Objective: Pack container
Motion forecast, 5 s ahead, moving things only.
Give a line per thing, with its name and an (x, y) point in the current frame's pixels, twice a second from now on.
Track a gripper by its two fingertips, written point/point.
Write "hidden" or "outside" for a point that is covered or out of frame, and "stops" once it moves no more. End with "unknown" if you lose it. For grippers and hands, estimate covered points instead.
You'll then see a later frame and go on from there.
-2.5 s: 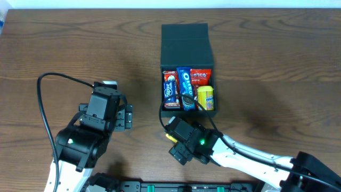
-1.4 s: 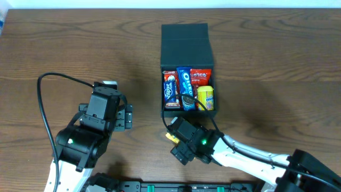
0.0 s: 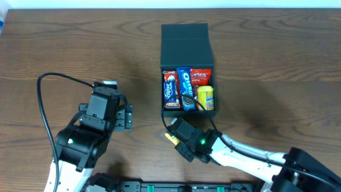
yellow snack packet: (181, 140) (181, 140) (182, 140) (183, 134) (187, 109) (189, 93) (187, 94) (184, 94) (182, 95) stops
right gripper: (182, 148)/(189, 135) (182, 147)/(189, 135) (182, 147)/(189, 135) (182, 141)/(190, 130) (184, 116)/(195, 108) (184, 99)/(197, 95) (182, 97)/(195, 94) (177, 95)/(195, 92) (172, 94)/(195, 91) (166, 95)/(196, 89) (176, 105)/(210, 95)

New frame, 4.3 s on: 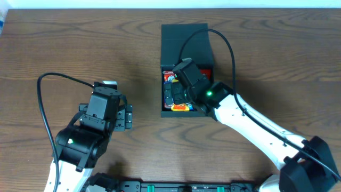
dark green box with hinged lid: (188, 71) (188, 71) (188, 71) (188, 71) (188, 71) (188, 71) (188, 71) (188, 71) (188, 71) (191, 68) (192, 64)
left gripper: (90, 105)/(128, 106) (90, 105)/(128, 106) (90, 105)/(129, 106) (92, 105)/(131, 106) (99, 91)/(136, 92) (109, 37)/(135, 44) (134, 25)/(149, 37) (153, 31)/(167, 42) (171, 36)/(179, 43) (182, 37)/(183, 39) (180, 36)/(181, 39)
right gripper: (169, 93)/(195, 90) (168, 100)/(201, 91) (185, 110)/(220, 99) (187, 112)/(223, 100) (188, 112)/(224, 100) (189, 112)/(227, 100) (189, 112)/(227, 100) (189, 112)/(227, 100) (189, 112)/(227, 100) (190, 111)/(228, 99) (192, 109)/(230, 98)

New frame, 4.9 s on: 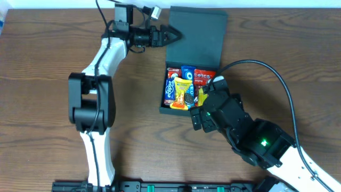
dark green box with hinged lid: (192, 63) (193, 68) (191, 82) (190, 90) stops
left gripper: (181, 34)/(182, 37) (177, 44)/(177, 47) (165, 49)/(174, 58) (146, 59)/(162, 73) (129, 84)/(151, 95) (124, 97)/(149, 106) (127, 98)/(151, 108) (125, 99)/(150, 108) (121, 98)/(147, 106) (113, 95)/(141, 98) (116, 95)/(144, 97)
right gripper: (192, 109)/(230, 98) (192, 109)/(230, 98) (187, 107)/(226, 97) (185, 106)/(224, 95) (192, 103)/(228, 93) (200, 105)/(231, 96) (205, 111)/(233, 102) (211, 110)/(243, 103) (220, 107)/(256, 104) (234, 94)/(265, 100) (226, 84)/(256, 91)

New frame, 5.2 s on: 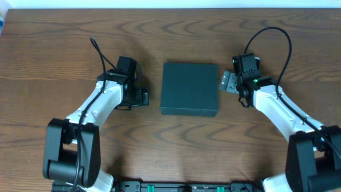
left gripper: (117, 95)/(146, 97) (127, 95)/(155, 99) (131, 97)/(159, 101) (133, 98)/(161, 102) (128, 94)/(156, 98) (124, 86)/(153, 88) (126, 81)/(156, 83) (127, 80)/(157, 81) (127, 82)/(156, 84) (120, 82)/(151, 84) (107, 89)/(143, 93)
right gripper: (223, 80)/(252, 87) (223, 74)/(252, 81) (220, 74)/(249, 81) (219, 73)/(248, 81) (221, 76)/(251, 82) (224, 87)/(253, 90) (220, 92)/(250, 94) (218, 93)/(248, 95) (220, 91)/(250, 94) (232, 88)/(266, 92) (253, 104)/(294, 108)

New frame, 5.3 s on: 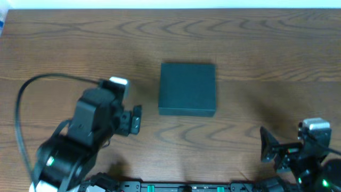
left gripper: (101, 101)/(140, 107) (91, 110)/(133, 115) (85, 115)/(129, 121) (85, 115)/(129, 121) (85, 115)/(129, 121) (85, 115)/(129, 121) (85, 115)/(129, 121) (85, 116)/(129, 121) (81, 131)/(121, 132) (83, 136)/(121, 137) (86, 138)/(123, 139)
right gripper: (262, 127)/(306, 131) (256, 136)/(299, 134) (252, 143)/(294, 137) (249, 139)/(290, 136) (247, 138)/(285, 136) (245, 140)/(283, 139) (243, 143)/(280, 141) stops

